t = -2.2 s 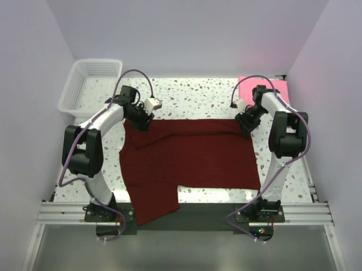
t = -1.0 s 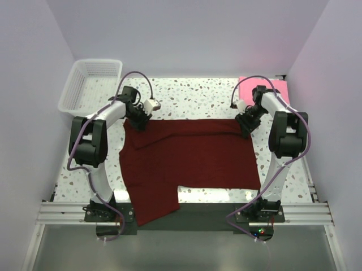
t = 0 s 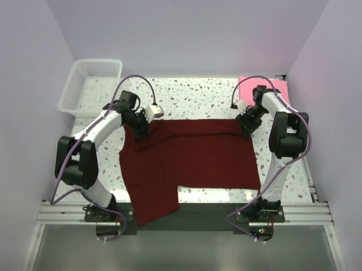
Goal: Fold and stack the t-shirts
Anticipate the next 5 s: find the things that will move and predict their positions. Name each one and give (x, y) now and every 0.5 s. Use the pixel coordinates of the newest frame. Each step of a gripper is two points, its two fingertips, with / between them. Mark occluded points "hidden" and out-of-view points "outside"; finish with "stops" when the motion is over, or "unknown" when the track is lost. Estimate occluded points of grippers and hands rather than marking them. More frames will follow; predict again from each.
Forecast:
dark red t-shirt: (183, 160) (183, 160) (183, 160) (183, 160) (183, 159) (182, 148) stops
robot's left gripper: (148, 135)/(148, 135) (155, 161)/(155, 161) (153, 150)/(154, 152) (138, 127)/(142, 129) (129, 126)/(133, 128) (132, 111)/(136, 113) (134, 108)/(139, 116) (132, 150)/(135, 160) (131, 151)/(134, 161) (135, 158)/(136, 169) (141, 182)/(137, 193)
robot's right gripper: (245, 137)/(248, 134) (248, 137)/(250, 134) (249, 134)/(252, 132) (240, 131)/(244, 127) (241, 138)/(246, 133) (239, 131)/(246, 126) (242, 133)/(250, 124) (254, 180)/(256, 173) (252, 180)/(254, 174) (253, 176)/(254, 175) (254, 175)/(254, 175)

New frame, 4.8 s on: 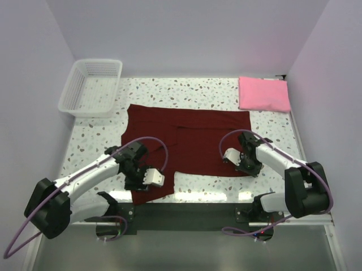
dark red t-shirt: (182, 147) (182, 147) (182, 147) (186, 143) (188, 137) (189, 134) stops
robot's left gripper: (141, 180)/(138, 191) (140, 184)/(138, 192) (139, 186)/(139, 186) (144, 160)/(144, 160) (143, 133)/(143, 134) (145, 127)/(145, 127) (145, 124)/(145, 125) (145, 120)/(145, 121) stops
robot's right gripper: (254, 175)/(254, 175) (254, 175)/(254, 175) (254, 175)/(254, 175) (255, 165)/(255, 164) (255, 152)/(256, 151) (254, 146)/(254, 146) (253, 144)/(253, 144) (253, 141)/(253, 140) (252, 140)/(252, 140) (251, 140)/(251, 140) (251, 142)/(253, 135)

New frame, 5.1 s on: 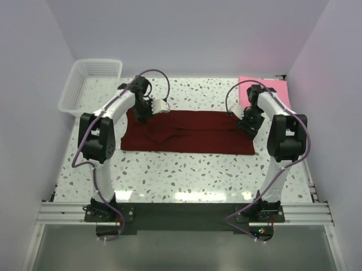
robot's left gripper: (144, 117)/(144, 121) (136, 124)/(140, 129) (147, 135)/(150, 138) (156, 124)/(160, 127) (147, 124)/(152, 127) (151, 133)/(155, 136) (163, 117)/(168, 121) (163, 109)/(168, 113) (152, 107)/(158, 111) (150, 109)/(156, 111) (154, 110)/(154, 110)
robot's right gripper: (252, 139)/(256, 131) (247, 142)/(250, 140) (245, 150)/(247, 149) (245, 150)/(247, 149) (245, 149)/(248, 148) (245, 148)/(248, 146) (246, 150)/(248, 148) (246, 150)/(248, 148) (245, 148)/(248, 146) stops

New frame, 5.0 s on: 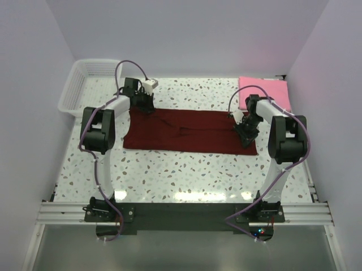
dark red t-shirt: (189, 131) (189, 131) (189, 131) (189, 131) (189, 131) (189, 131) (189, 131) (194, 132) (193, 134) (196, 135) (188, 138)
robot's left gripper: (154, 110)/(154, 110) (150, 108)/(150, 108) (147, 107)/(147, 107) (152, 108)/(152, 108) (159, 125)/(159, 125) (152, 115)/(156, 120) (149, 142)/(151, 143) (152, 117)/(152, 117) (154, 99)/(156, 100) (164, 125)/(165, 126) (168, 111)/(169, 112)
robot's right gripper: (243, 148)/(246, 146) (244, 147)/(246, 146) (244, 147)/(246, 146) (244, 148)/(246, 146) (244, 148)/(246, 146) (244, 136)/(246, 134) (237, 146)/(239, 144) (230, 166)/(230, 164) (213, 160)/(214, 157) (227, 153)/(228, 151) (199, 177)/(200, 173)

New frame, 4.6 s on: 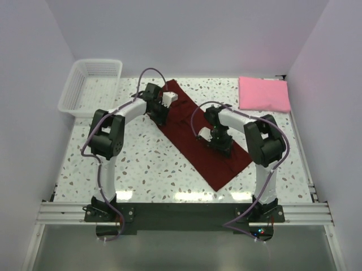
dark red t-shirt: (197, 135) (185, 139) (182, 140) (183, 135) (185, 129) (186, 126) (186, 126) (186, 126) (186, 126) (185, 130) (185, 130)
robot's left gripper: (164, 124)/(165, 124) (168, 110)/(169, 111) (165, 107)/(168, 109) (163, 121)/(166, 122) (165, 112)/(167, 113) (153, 87)/(163, 98) (154, 113)/(155, 134) (162, 173)/(157, 187) (164, 171)/(161, 178) (164, 176)/(164, 176) (166, 173)/(166, 173)
robot's right gripper: (227, 158)/(227, 156) (189, 175)/(190, 171) (200, 128)/(203, 126) (200, 124)/(203, 122) (200, 113)/(205, 111) (197, 104)/(208, 95) (209, 137)/(211, 115) (214, 186)/(209, 172) (210, 178)/(207, 170) (207, 173)/(207, 172) (211, 173)/(211, 173)

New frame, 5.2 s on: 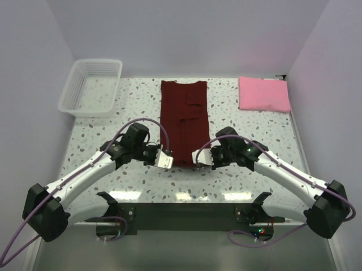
dark red t-shirt: (184, 125) (184, 120) (184, 118) stops
robot's left gripper: (167, 159)/(167, 159) (164, 134)/(164, 134) (164, 120)/(164, 121) (165, 114)/(165, 115) (165, 114)/(165, 115) (150, 85)/(153, 90) (172, 128)/(179, 132) (173, 141)/(179, 138) (167, 142)/(172, 139) (152, 125)/(159, 136) (160, 143)/(160, 151)
robot's right gripper: (211, 160)/(211, 159) (209, 139)/(209, 139) (206, 125)/(206, 125) (204, 120)/(204, 120) (203, 121)/(203, 120) (204, 101)/(207, 93) (189, 132)/(198, 131) (185, 139)/(193, 146) (193, 138)/(199, 146) (206, 139)/(215, 132) (204, 152)/(205, 142)

